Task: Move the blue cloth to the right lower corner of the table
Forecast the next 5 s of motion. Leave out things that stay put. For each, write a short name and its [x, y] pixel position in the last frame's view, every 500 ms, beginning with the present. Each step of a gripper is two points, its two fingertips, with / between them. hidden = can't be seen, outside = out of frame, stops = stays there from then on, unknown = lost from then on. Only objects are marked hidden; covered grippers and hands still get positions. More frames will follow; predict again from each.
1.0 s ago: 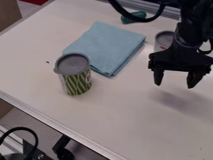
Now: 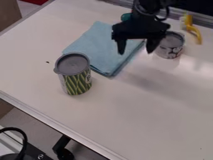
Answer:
blue cloth: [105, 48] [105, 48] [105, 48] [105, 48] [105, 48] [104, 50] [104, 58] [111, 67] [130, 80] [139, 97] [151, 110]
green beans can: [74, 74] [74, 74] [74, 74] [74, 74] [74, 74] [74, 74] [72, 76] [70, 80] stops
black robot gripper: [121, 54]/[149, 53] [117, 43]/[127, 40] [109, 41]/[112, 39] [110, 45]/[113, 43] [110, 46]/[113, 45] [108, 48]/[113, 47] [109, 55]/[114, 55] [118, 64]/[124, 63] [134, 76]/[140, 76] [143, 96]/[149, 95] [153, 113]/[160, 113]

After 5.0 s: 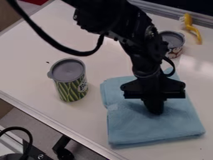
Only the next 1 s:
blue cloth: [151, 110] [154, 112] [157, 113]
black robot gripper: [153, 113]/[160, 113] [152, 95]/[165, 94] [150, 76]/[170, 74]

